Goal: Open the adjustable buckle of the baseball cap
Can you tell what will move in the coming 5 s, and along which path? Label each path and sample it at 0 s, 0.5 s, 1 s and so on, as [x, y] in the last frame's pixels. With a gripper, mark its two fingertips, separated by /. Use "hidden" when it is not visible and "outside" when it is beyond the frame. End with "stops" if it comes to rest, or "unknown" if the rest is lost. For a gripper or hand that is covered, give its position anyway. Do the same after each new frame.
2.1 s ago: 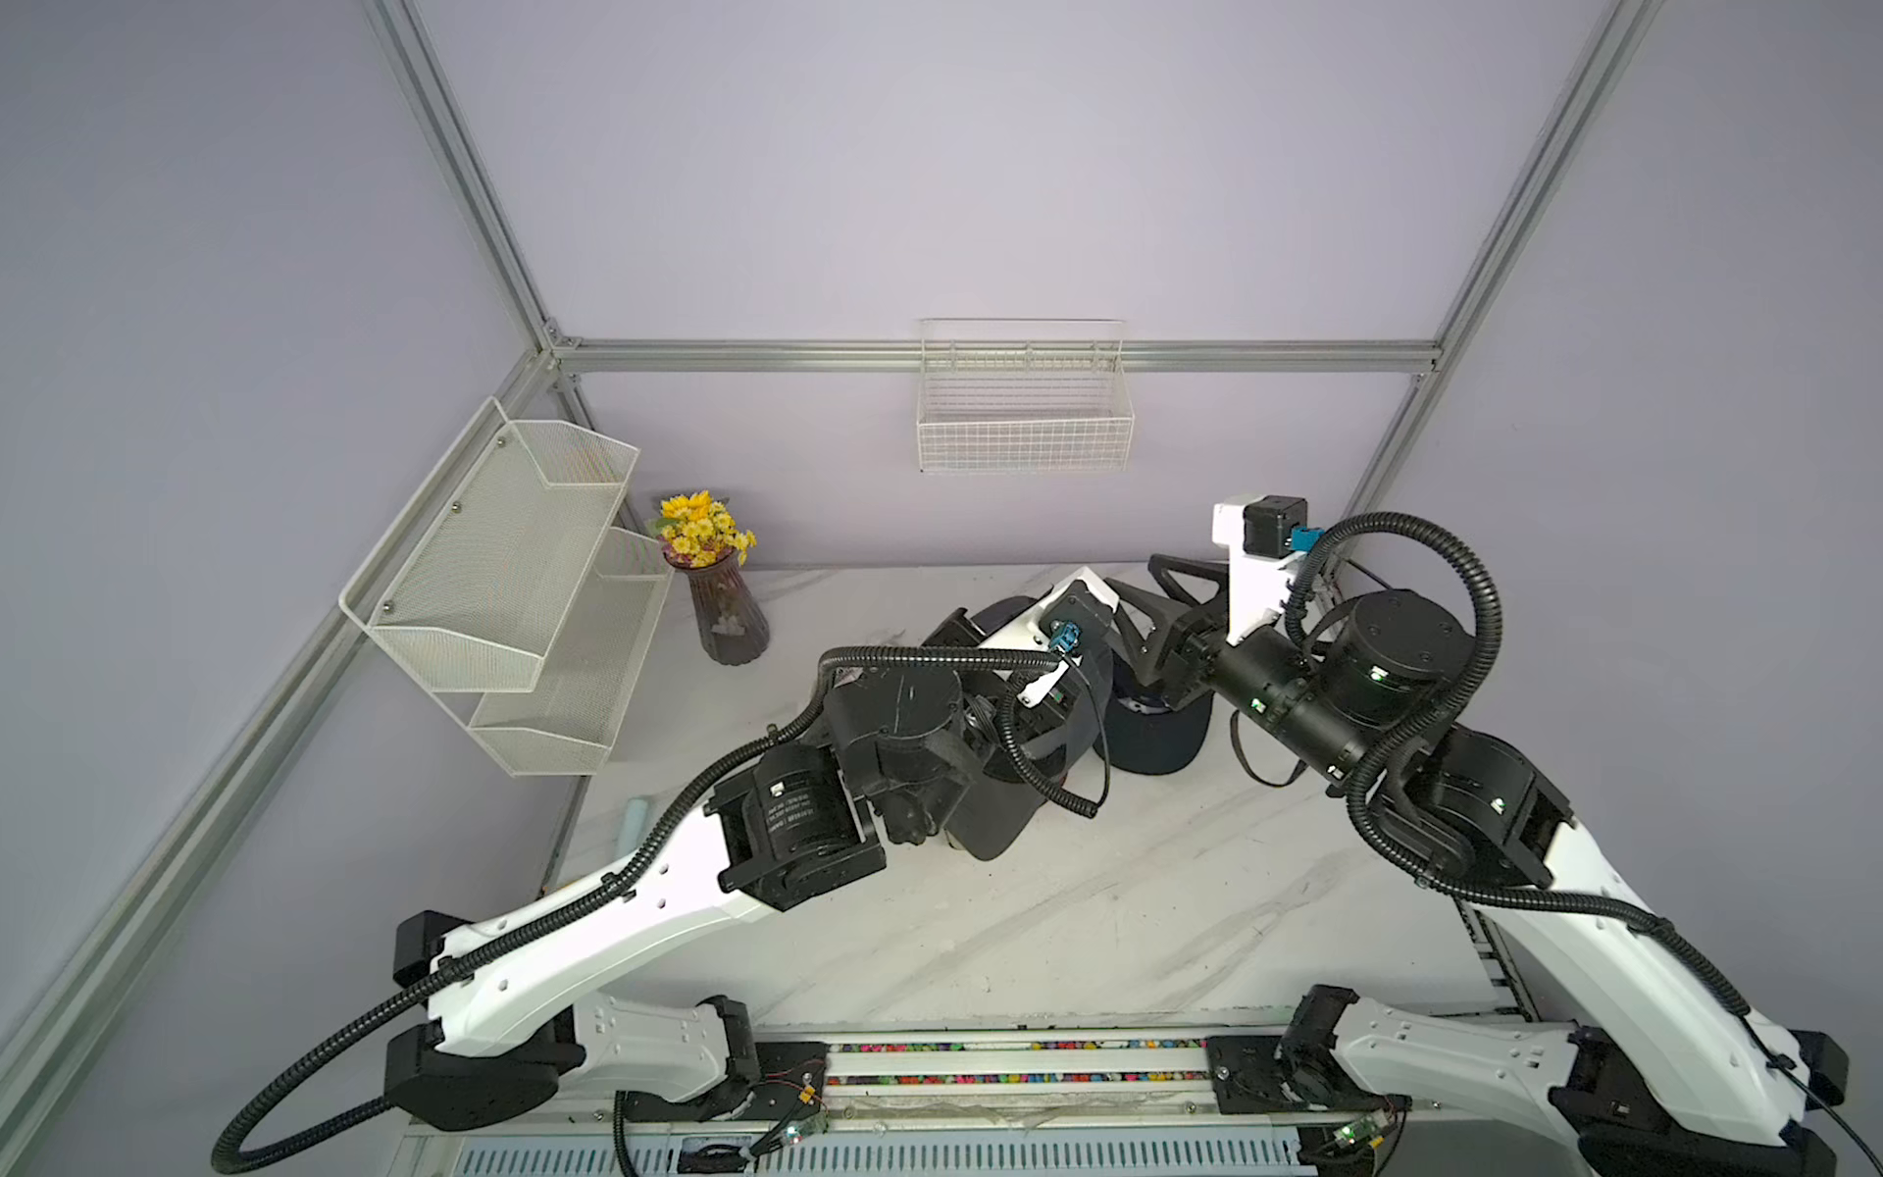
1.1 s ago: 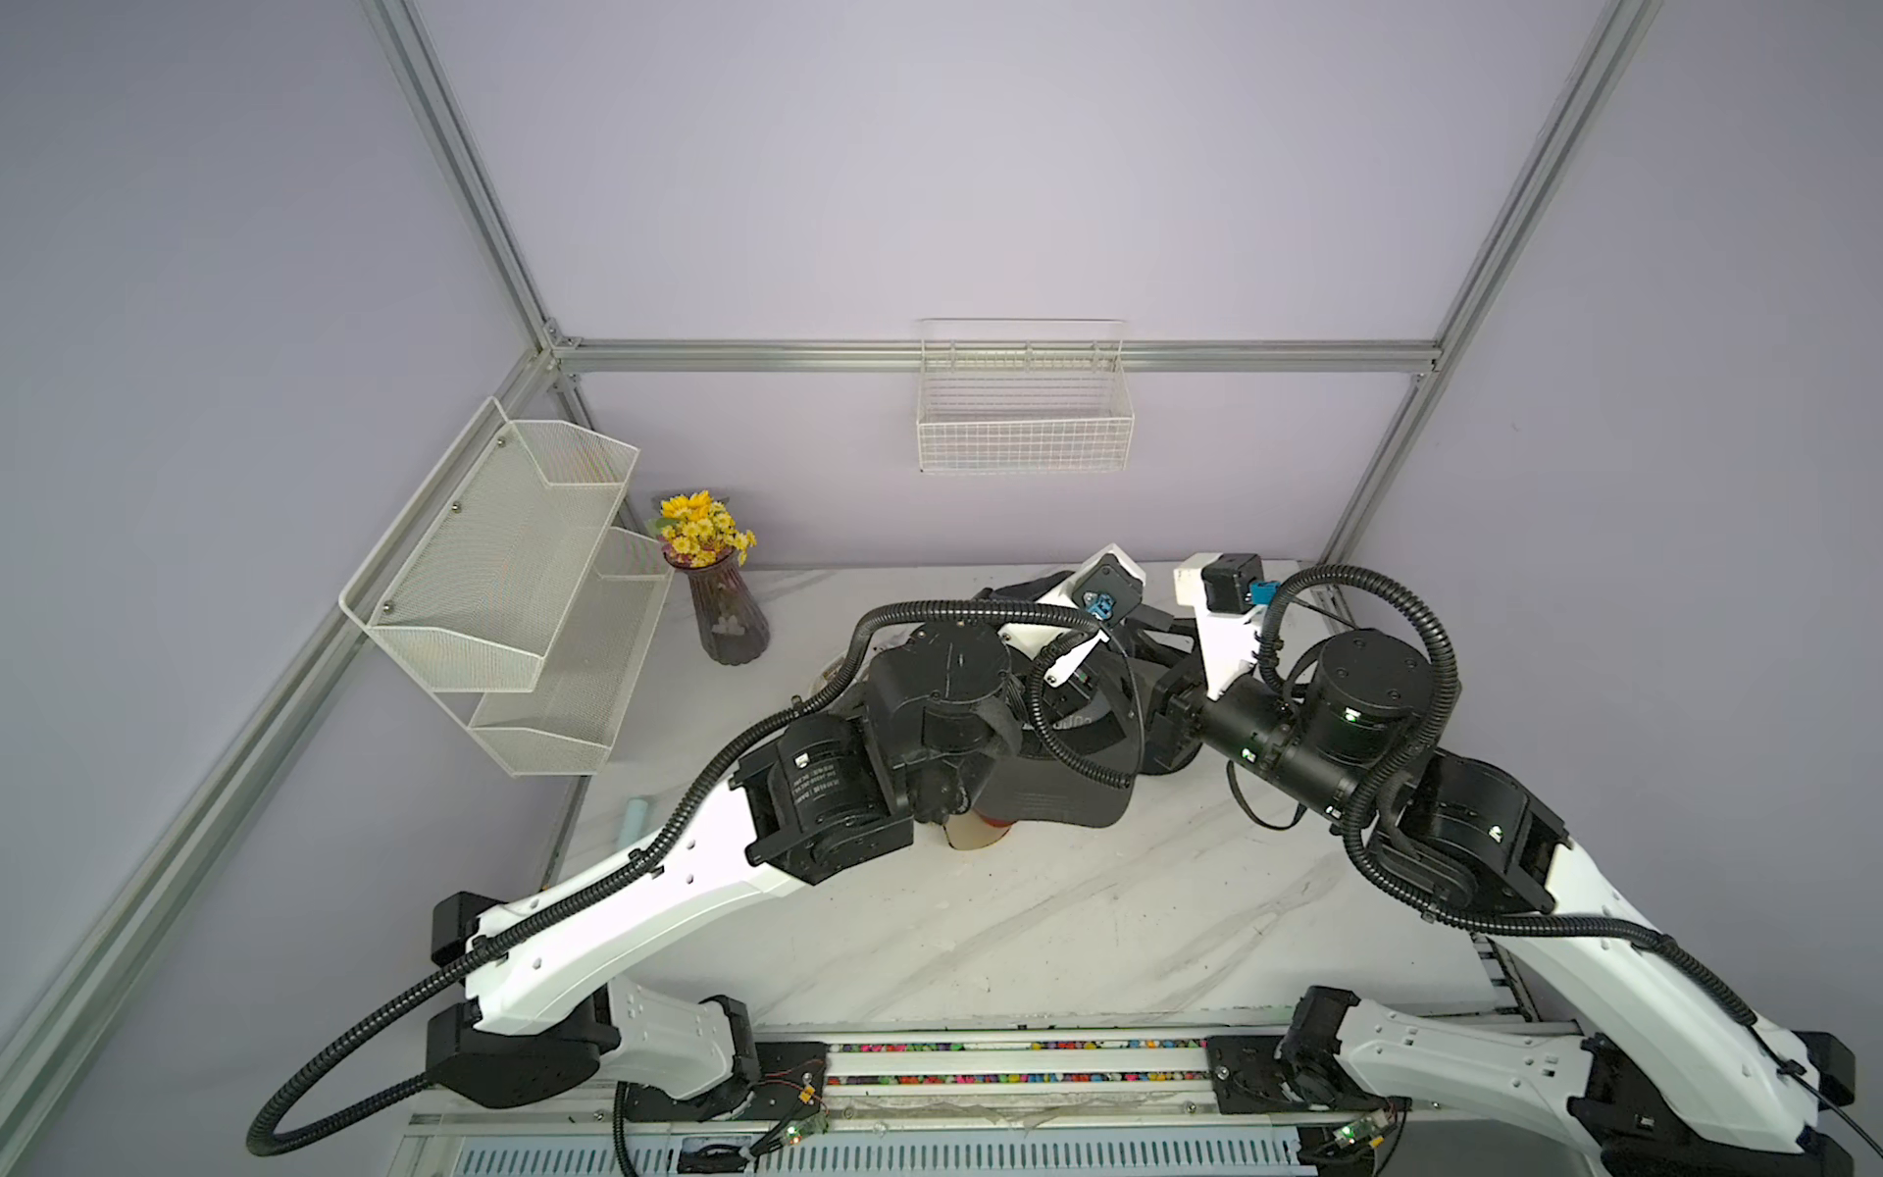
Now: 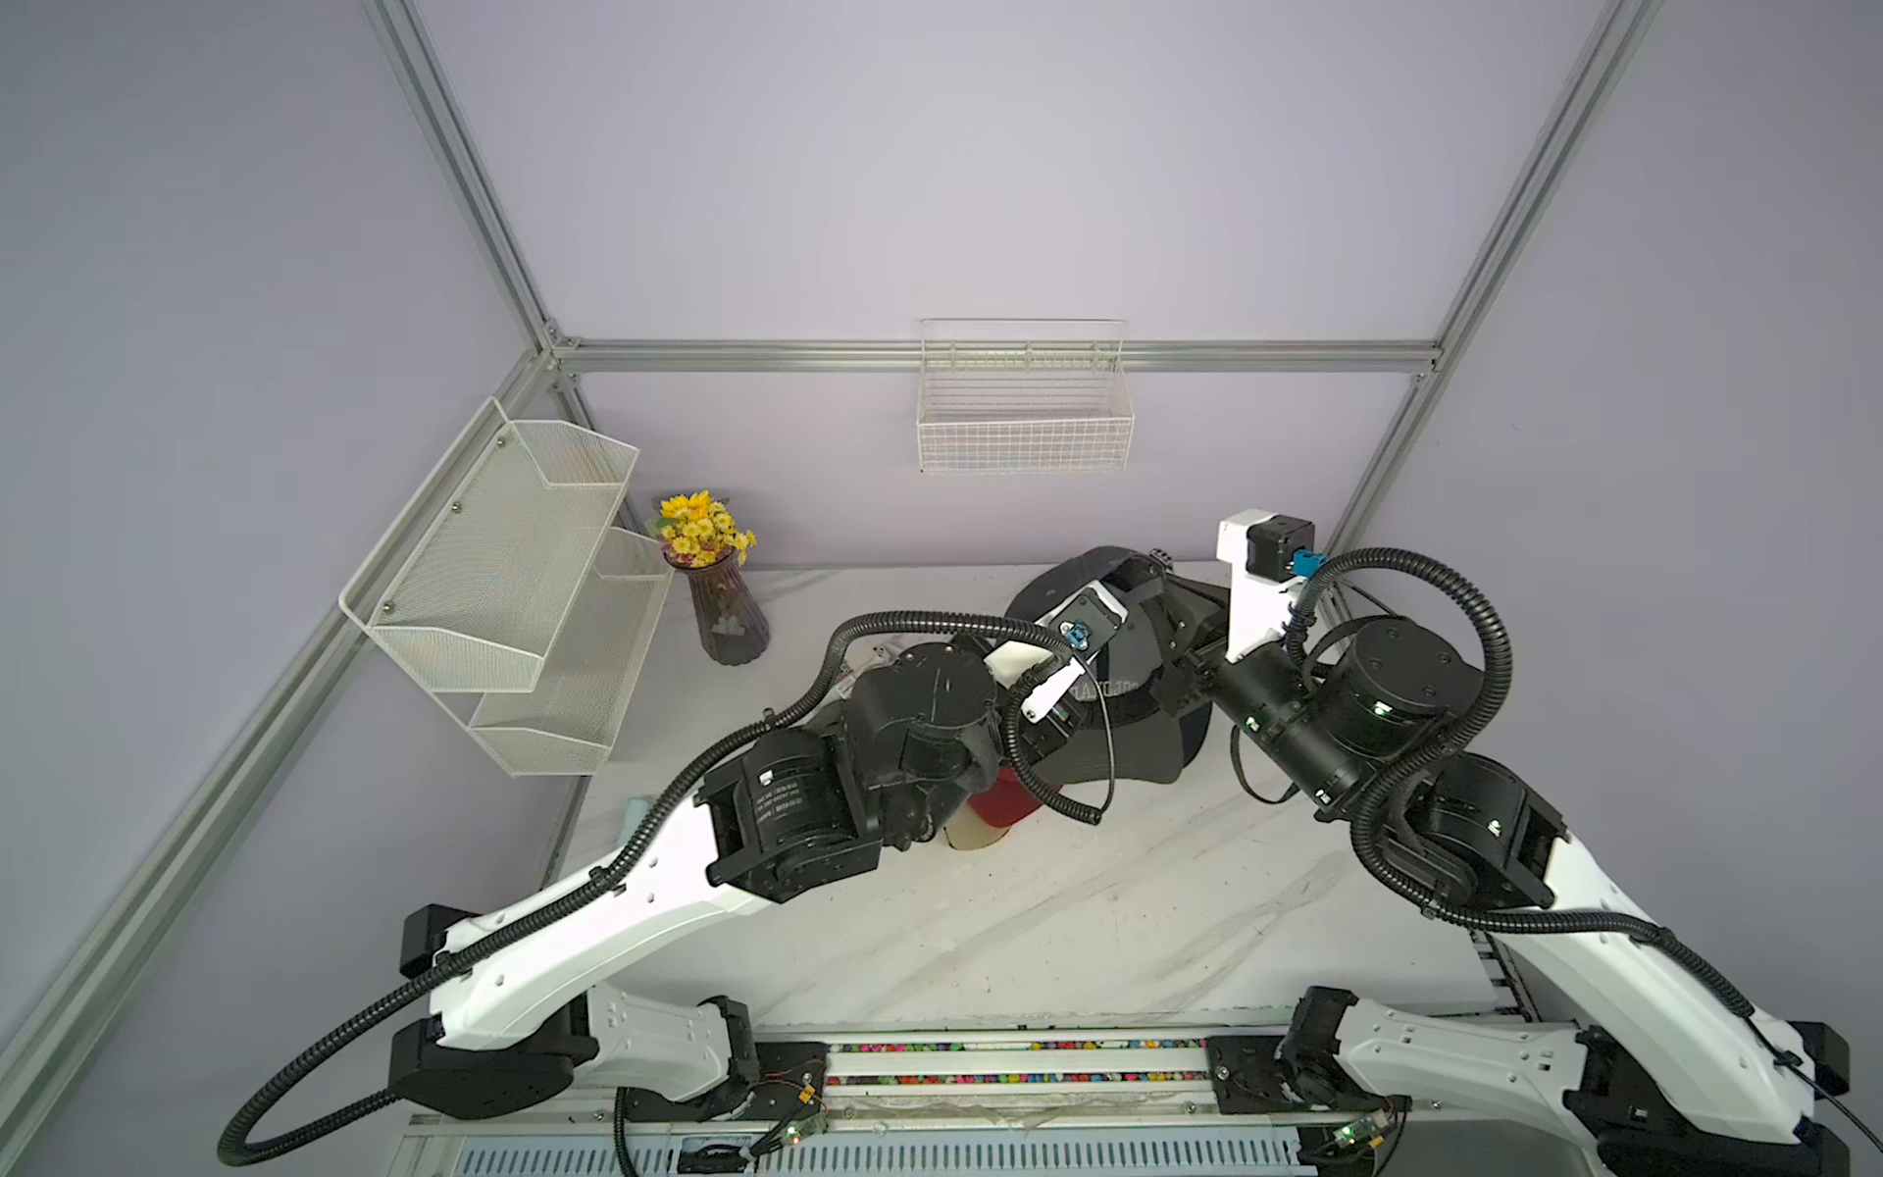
gray baseball cap: [1106, 665] [997, 701] [929, 742] [1002, 693] [1081, 687] [1107, 683] [1112, 684] [1110, 687] [1110, 694] [1102, 719] [1100, 724]
navy baseball cap: [1150, 703] [1150, 703] [1150, 703] [1146, 702] [1137, 698] [1139, 697] [1141, 697] [1149, 694] [1161, 665] [1169, 547] [1107, 559]
robot's left gripper: [1065, 629]/[1067, 630] [875, 584]/[877, 585] [837, 642]/[892, 656] [826, 512]/[918, 528] [844, 526]/[931, 546] [864, 540]/[949, 563] [875, 550]/[957, 574] [880, 554]/[961, 578] [894, 558]/[975, 583] [959, 552]/[1041, 597] [1035, 540]/[1113, 611]
robot's right gripper: [1139, 577]/[1142, 576] [1015, 598]/[1017, 596] [958, 666]/[997, 647] [1076, 575]/[1140, 564] [1013, 627]/[1066, 614] [1177, 662]/[1232, 676] [1207, 629]/[1255, 652] [1191, 656]/[1228, 676] [1218, 603]/[1220, 604] [1249, 476]/[1251, 477] [1161, 512]/[1163, 512]

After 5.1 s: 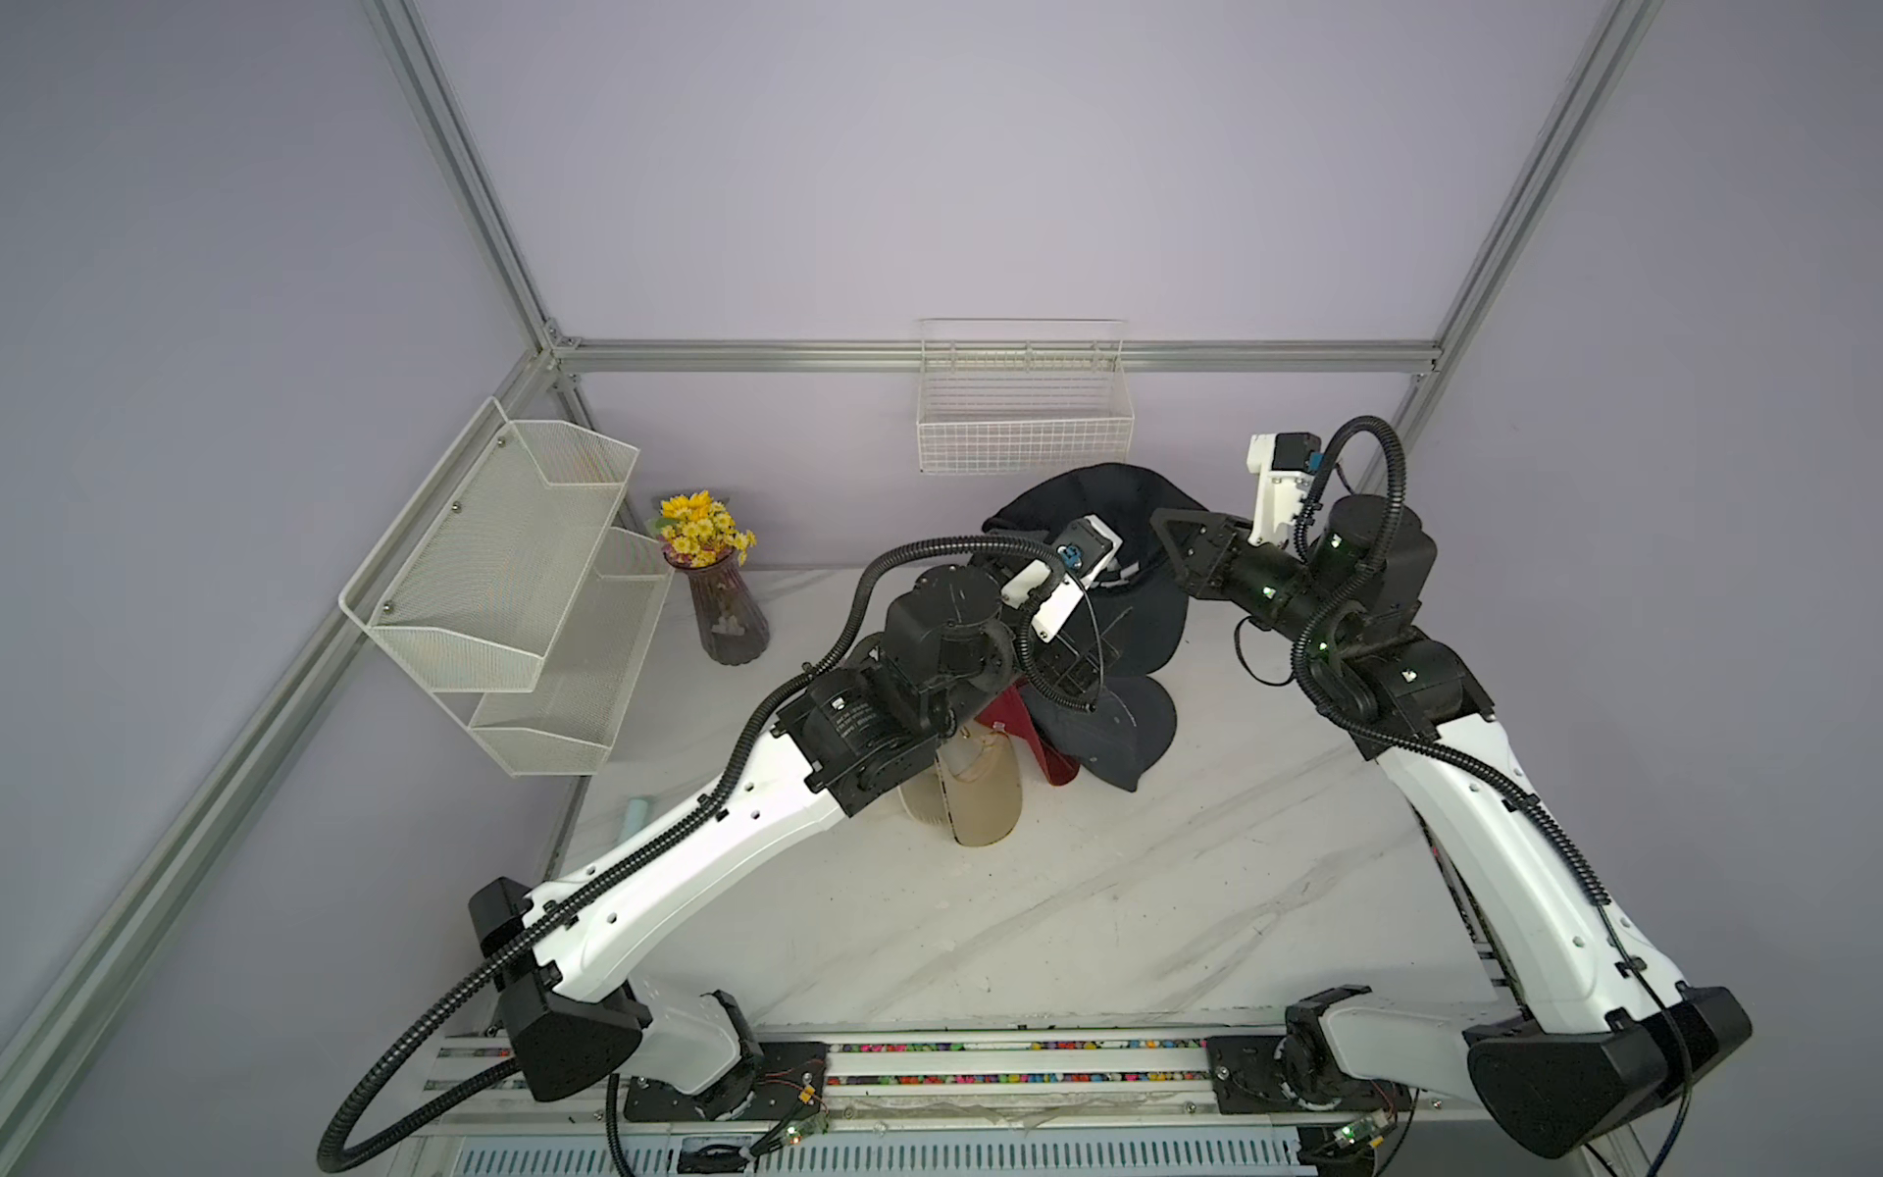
navy baseball cap: [1092, 568] [1092, 573] [1092, 578] [1089, 591] [1090, 621] [1077, 653] [1048, 688] [1065, 680] [1076, 664] stops
robot's left gripper: [1046, 537]/[1122, 610] [1088, 555]/[1142, 630] [1085, 551]/[1132, 620] [1102, 572]/[1128, 614] [1107, 581]/[1113, 591] [1090, 574]/[1097, 585] [1085, 592]/[1092, 603] [1086, 589]/[1094, 600] [1095, 600]/[1113, 631] [1064, 558]/[1119, 646] [1110, 552]/[1159, 632]
robot's right gripper: [1157, 515]/[1159, 516] [1151, 522]/[1152, 522] [1141, 531]/[1143, 531] [1135, 544]/[1137, 544] [1124, 567]/[1125, 567] [1129, 576]/[1158, 568] [1152, 610]/[1194, 586] [1089, 646]/[1122, 625] [1119, 606]/[1121, 606] [1127, 602]/[1128, 601] [1112, 613]/[1114, 612]

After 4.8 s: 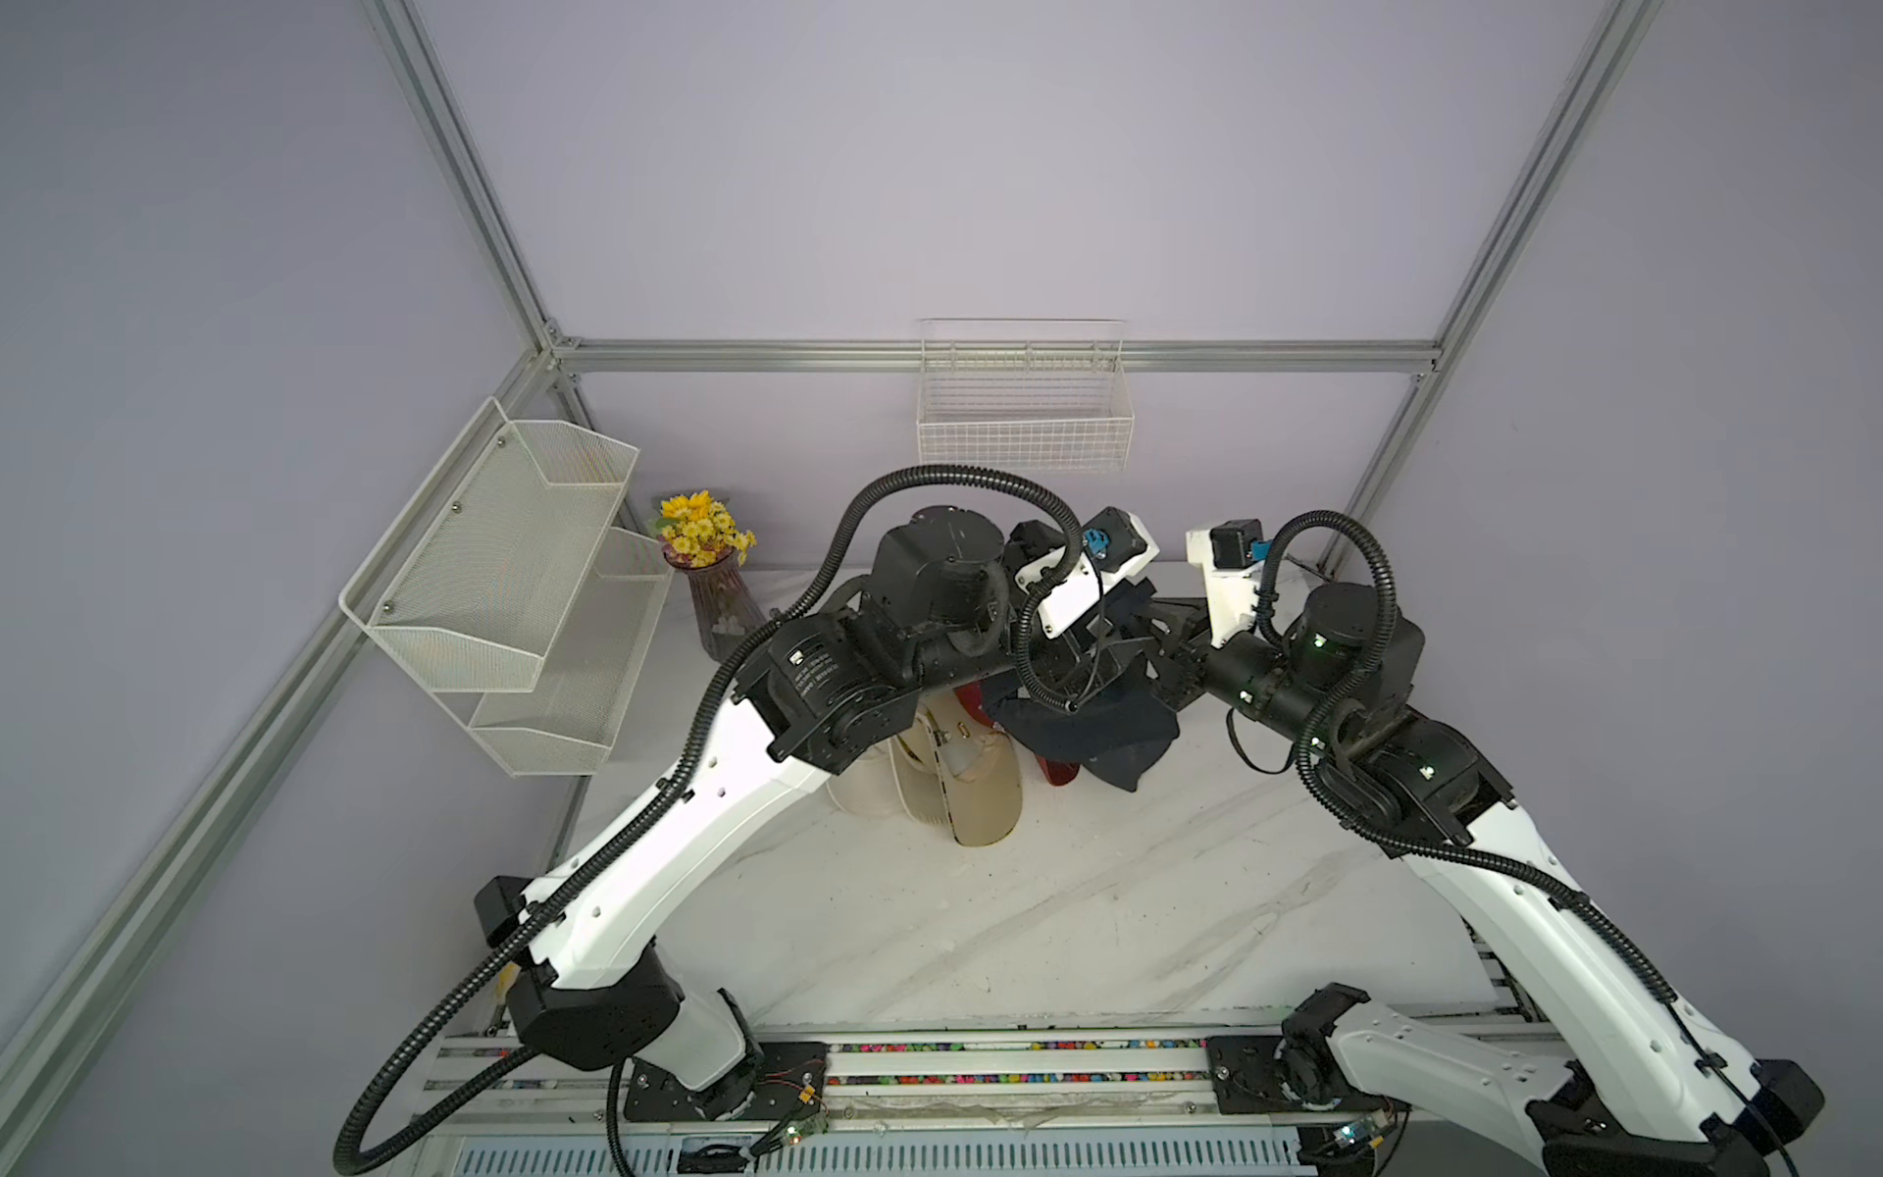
navy baseball cap: [1083, 659] [1068, 668] [1068, 668] [1073, 666] [1088, 613] [1075, 596] [1076, 577] stops
robot's left gripper: [1093, 555]/[1145, 640] [1130, 557]/[1158, 602] [1132, 563]/[1159, 606] [1149, 588]/[1150, 590] [1121, 593]/[1122, 595] [1104, 596]/[1106, 598] [1046, 549]/[1108, 615] [1031, 545]/[1111, 626] [1061, 546]/[1113, 598] [1069, 537]/[1107, 572] [1078, 546]/[1104, 571]
robot's right gripper: [1119, 607]/[1121, 606] [1109, 618]/[1110, 617] [1112, 618]/[1114, 617] [1116, 618]/[1117, 617] [1128, 559]/[1130, 559] [1116, 526]/[1118, 526] [1122, 493]/[1123, 493] [1122, 486]/[1123, 486] [1116, 495]/[1117, 494] stops

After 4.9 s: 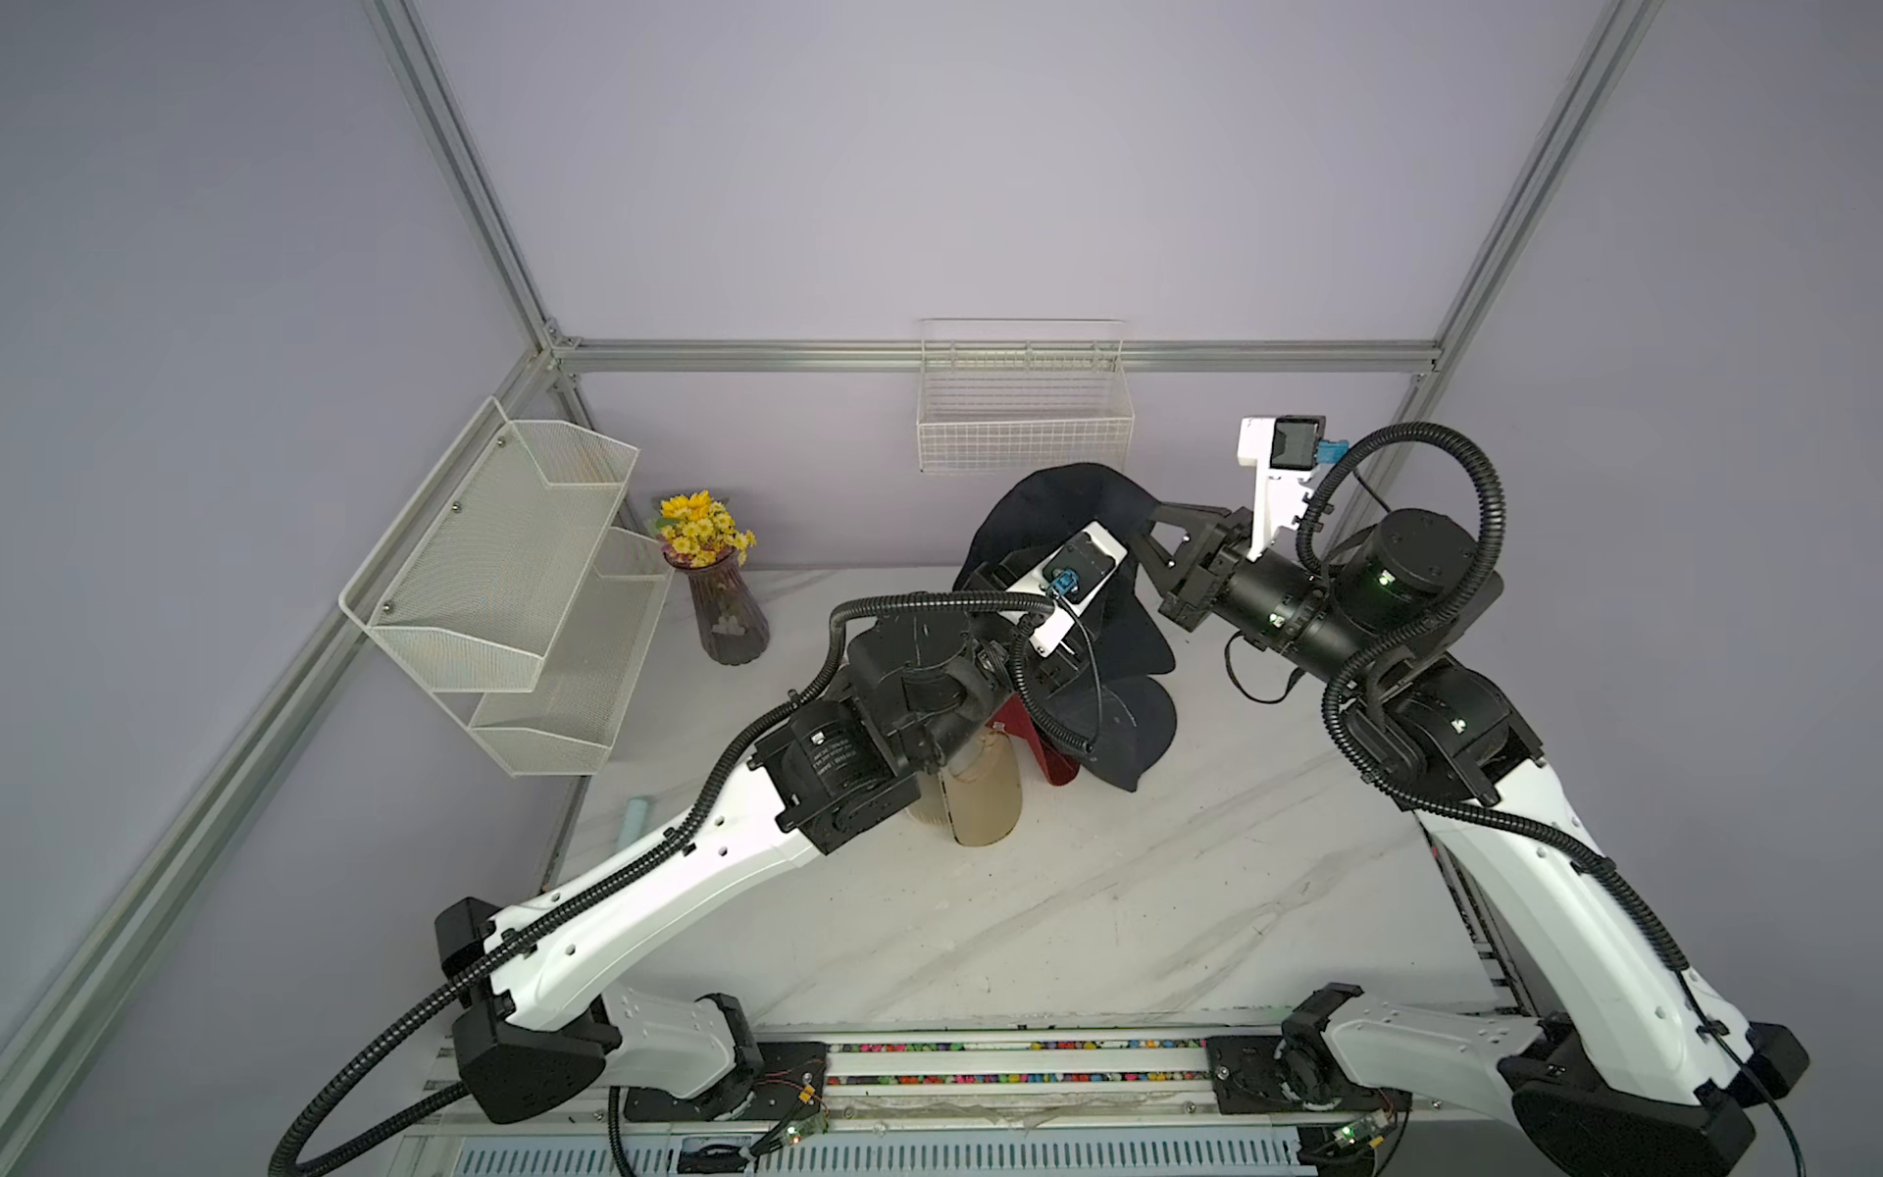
navy baseball cap: [1065, 577] [1074, 583] [1077, 671] [1074, 659] [1086, 665] [1078, 679] [1071, 695] [1069, 685] [1068, 677] stops
robot's left gripper: [1073, 541]/[1108, 576] [1088, 557]/[1090, 558] [1089, 556]/[1090, 557] [1101, 562]/[1103, 564] [1098, 597]/[1099, 599] [1089, 613]/[1090, 614] [1062, 624]/[1083, 648] [1035, 543]/[1115, 633] [1080, 502]/[1159, 578] [1084, 507]/[1128, 544] [1097, 527]/[1099, 528]
robot's right gripper: [1116, 507]/[1117, 507] [1116, 511]/[1117, 511] [1096, 570]/[1128, 550] [1111, 575]/[1115, 573] [1110, 559]/[1112, 559] [1102, 569]/[1104, 568] stops

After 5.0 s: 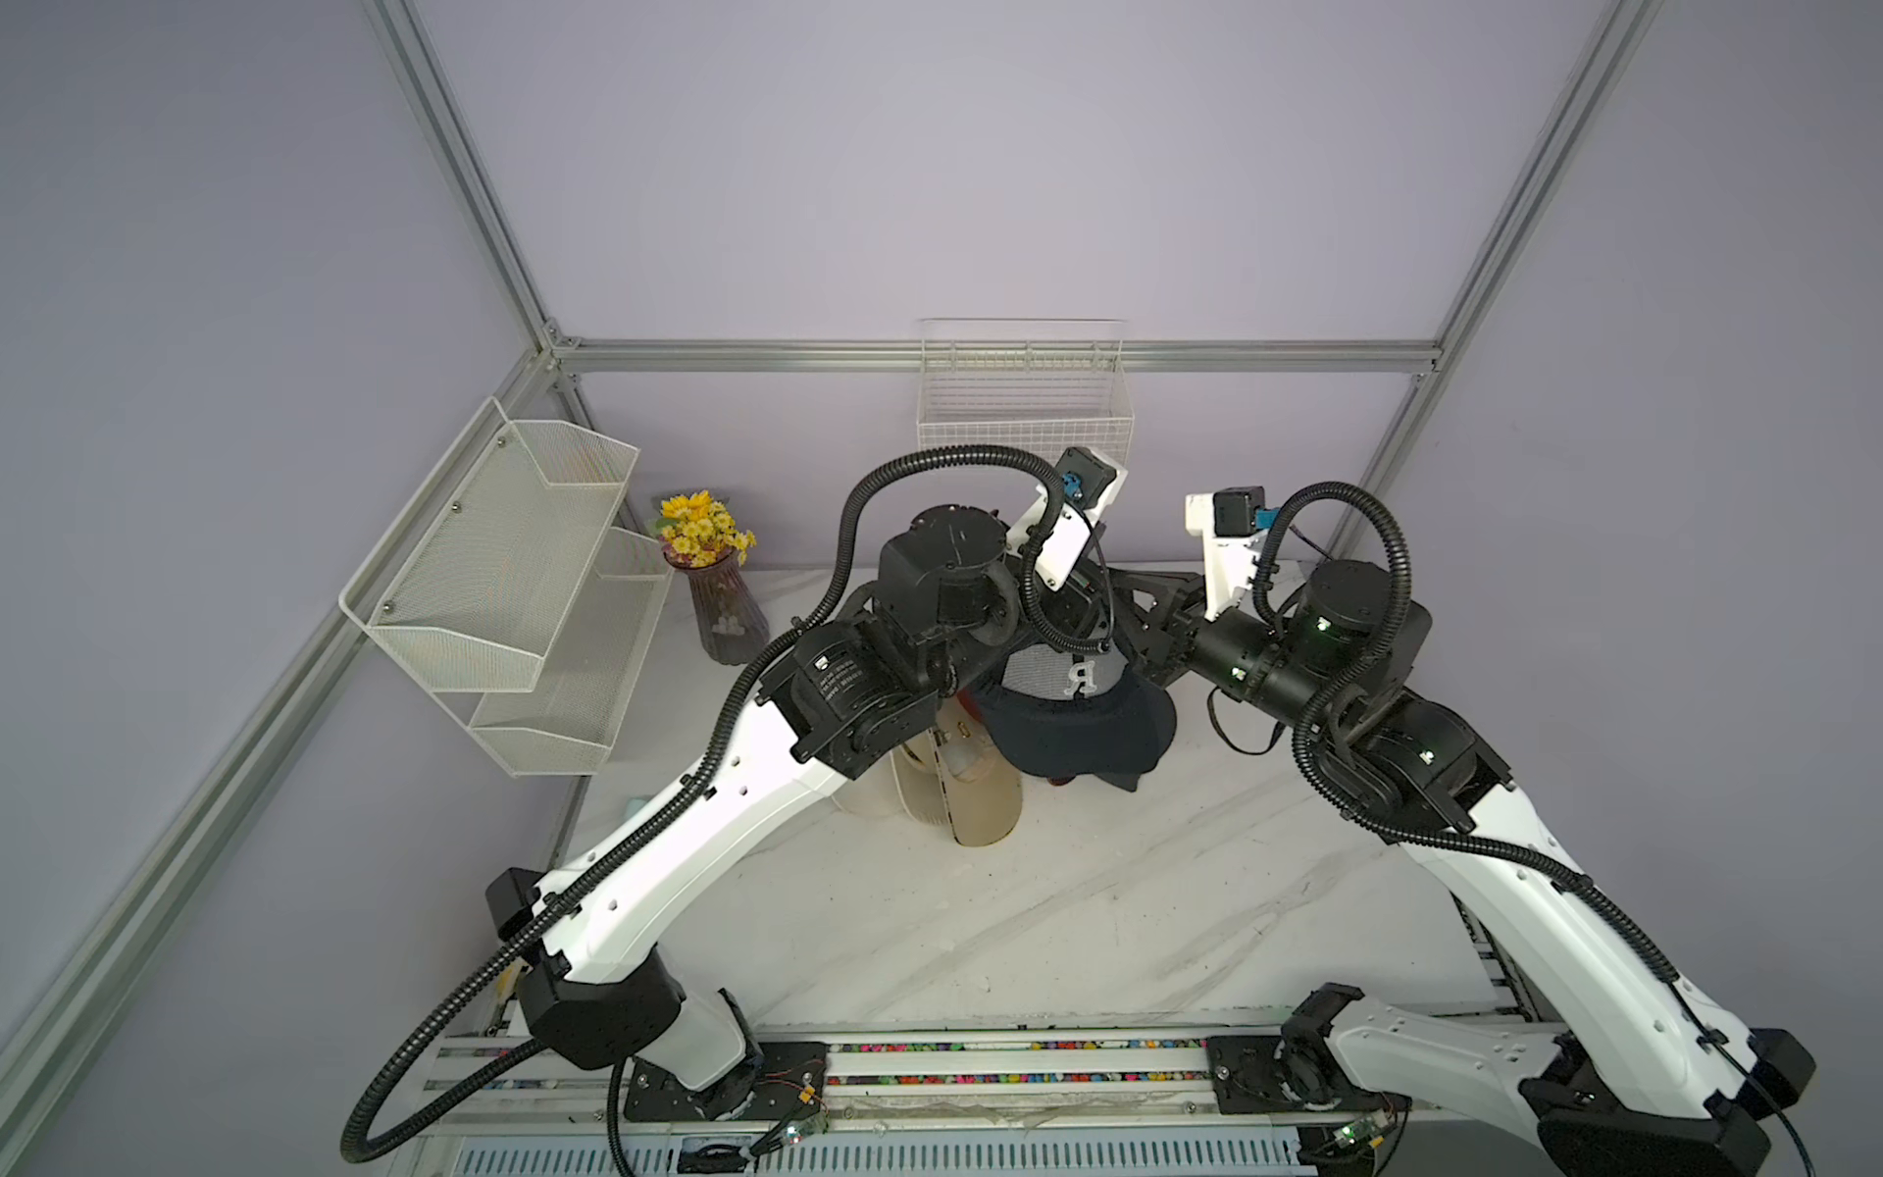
navy baseball cap: [1065, 668] [1068, 651] [1070, 633] [1071, 630] [1064, 634] [1066, 641] [1068, 644] [1072, 644] [1076, 648] stops
robot's left gripper: [1097, 527]/[1099, 528] [1078, 562]/[1079, 563] [1008, 533]/[1095, 594] [1076, 571]/[1125, 621] [1077, 567]/[1115, 606] [1082, 555]/[1106, 576] [1076, 551]/[1109, 581] [1081, 559]/[1106, 582] [1090, 569]/[1092, 570] stops
robot's right gripper: [1097, 580]/[1098, 579] [1096, 571]/[1098, 571] [1110, 541]/[1111, 540] [1110, 536]/[1112, 535] [1104, 538]/[1106, 538] [1096, 551]/[1097, 550] [1097, 551]/[1098, 550] [1099, 549]/[1100, 548] [1099, 549]/[1101, 549] [1107, 575]/[1122, 568] [1096, 591]/[1101, 587]

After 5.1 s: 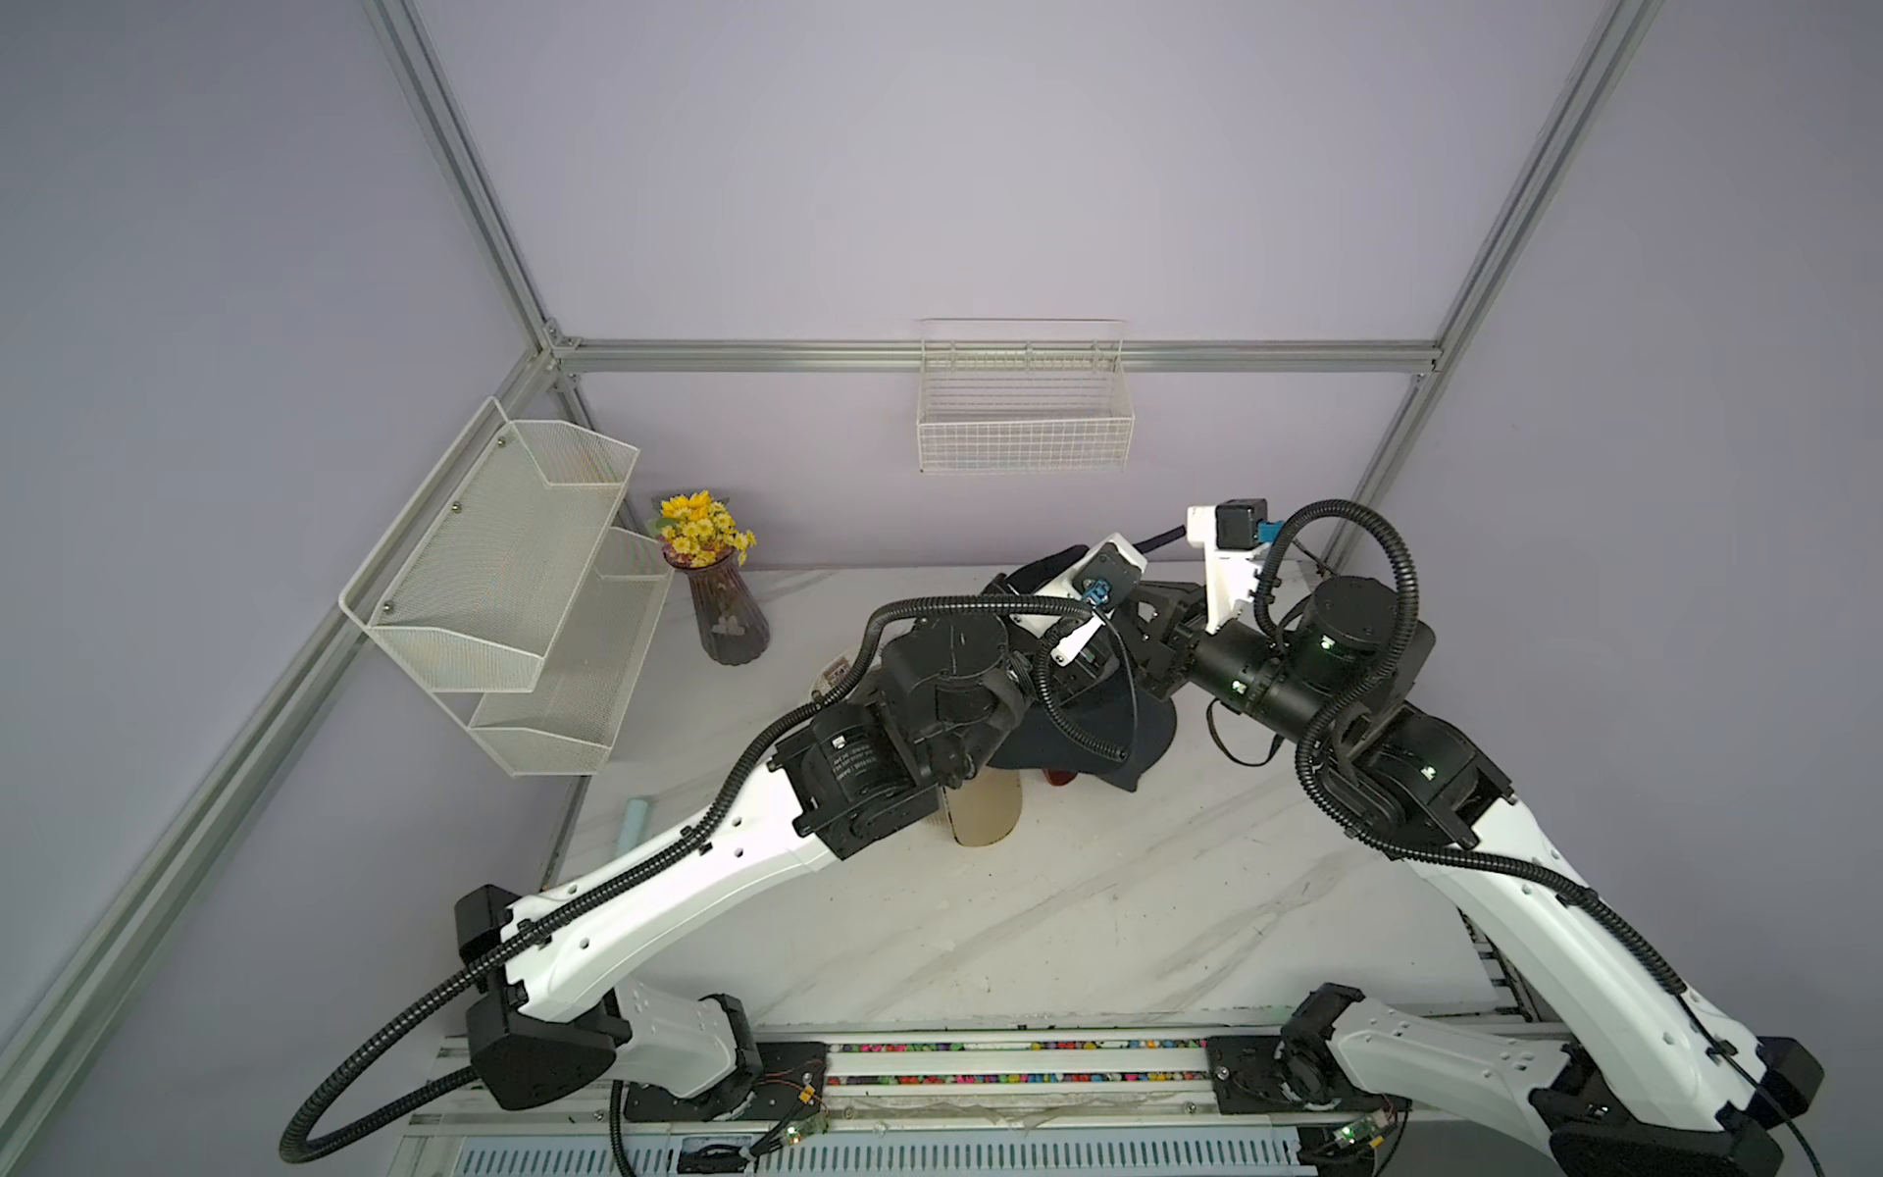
navy baseball cap: [1074, 659] [1083, 668] [1075, 675] [1068, 683] [1066, 701] [1064, 719] [1073, 687] [1091, 536] [1091, 533] [1084, 579] [1076, 626]
robot's left gripper: [1091, 568]/[1093, 570] [1093, 595]/[1094, 596] [1092, 600]/[1093, 601] [1071, 620]/[1073, 622] [1045, 639]/[1046, 640] [1032, 658]/[1034, 658] [1024, 673]/[1030, 677] [1026, 775]/[1027, 776] [994, 719]/[1044, 765] [1053, 542]/[1141, 607] [1079, 528]/[1158, 588]
robot's right gripper: [1096, 589]/[1096, 588] [1091, 572]/[1096, 571] [1098, 566]/[1100, 566] [1082, 574]/[1083, 573] [1059, 577]/[1060, 576] [1045, 589]/[1046, 588] [1045, 593]/[1046, 592] [1169, 390]/[1171, 390] [1135, 444]/[1137, 444] [1085, 535]/[1087, 534] [1069, 553]/[1071, 552]

